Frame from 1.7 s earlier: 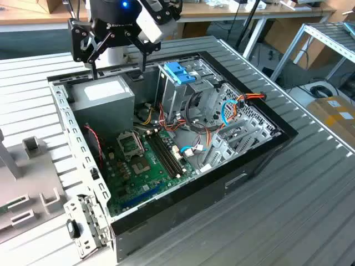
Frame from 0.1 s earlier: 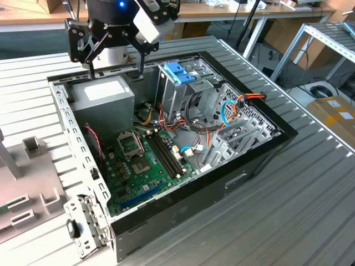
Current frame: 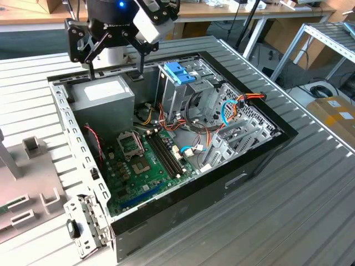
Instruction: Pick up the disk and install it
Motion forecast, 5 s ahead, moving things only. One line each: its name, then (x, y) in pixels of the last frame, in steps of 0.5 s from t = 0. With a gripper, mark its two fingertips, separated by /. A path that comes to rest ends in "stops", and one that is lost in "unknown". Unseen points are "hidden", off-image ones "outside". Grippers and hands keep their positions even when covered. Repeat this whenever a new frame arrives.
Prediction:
gripper: (137, 72)/(94, 79) (137, 72)/(93, 79) (136, 72)/(92, 79) (136, 72)/(92, 79) (135, 72)/(91, 80) (135, 73)/(91, 80) (134, 73)/(90, 80) (133, 73)/(88, 80) (132, 73)/(87, 80) (130, 74)/(85, 81) (129, 74)/(84, 81)

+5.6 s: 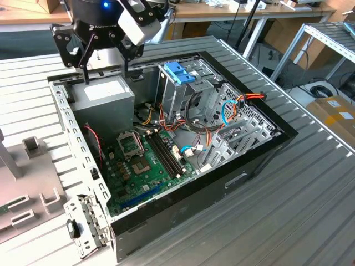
gripper: (124, 76)/(86, 83) (116, 80)/(93, 85) (108, 83)/(98, 85) (102, 84)/(101, 84) (101, 85)/(101, 85) (100, 85)/(99, 85) (98, 85)/(97, 85) (96, 86)/(96, 86) (95, 86)/(95, 86) (93, 86)/(93, 86) (91, 87)/(91, 87)

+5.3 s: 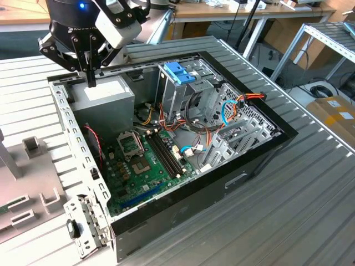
gripper: (91, 87)/(91, 87) (89, 87)/(89, 87) (88, 87)/(88, 87) (86, 88)/(86, 88) (85, 88)/(85, 88) (84, 88)/(84, 88) (83, 88)/(83, 88) (82, 89)/(82, 89) (81, 89)/(81, 89) stops

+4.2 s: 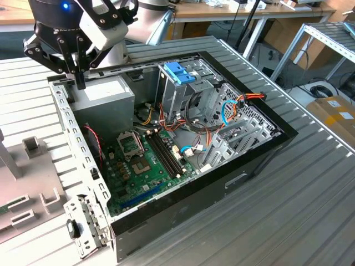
gripper: (81, 89)/(80, 89) (79, 89)/(79, 89) (78, 89)/(78, 89) (77, 90)/(77, 90) (76, 90)/(76, 90) (74, 90)/(74, 90) (72, 91)/(72, 91) (70, 91)/(70, 91) (69, 91)/(69, 91) (68, 92)/(68, 92) (66, 92)/(65, 92)

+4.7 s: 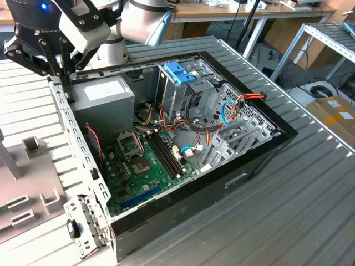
gripper: (67, 92)/(67, 92) (65, 92)/(65, 92) (64, 92)/(64, 92) (62, 93)/(61, 93) (60, 93)/(60, 93) (56, 94)/(56, 94) (54, 94)/(54, 95) (52, 95)/(52, 95) (49, 96)/(49, 96) (46, 96)/(46, 96) (43, 97)/(42, 97)

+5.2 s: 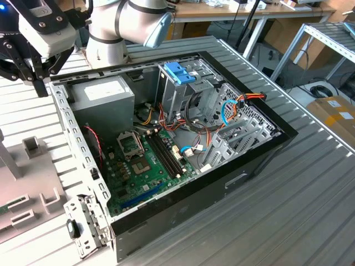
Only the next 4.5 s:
gripper: (41, 97)/(41, 97) (38, 98)/(38, 98) (36, 98)/(36, 98) (33, 99)/(33, 99) (30, 99)/(30, 99) (26, 100)/(26, 100) (23, 101)/(22, 101) (19, 102)/(19, 102) (16, 102)/(16, 102) (14, 103)/(14, 103)

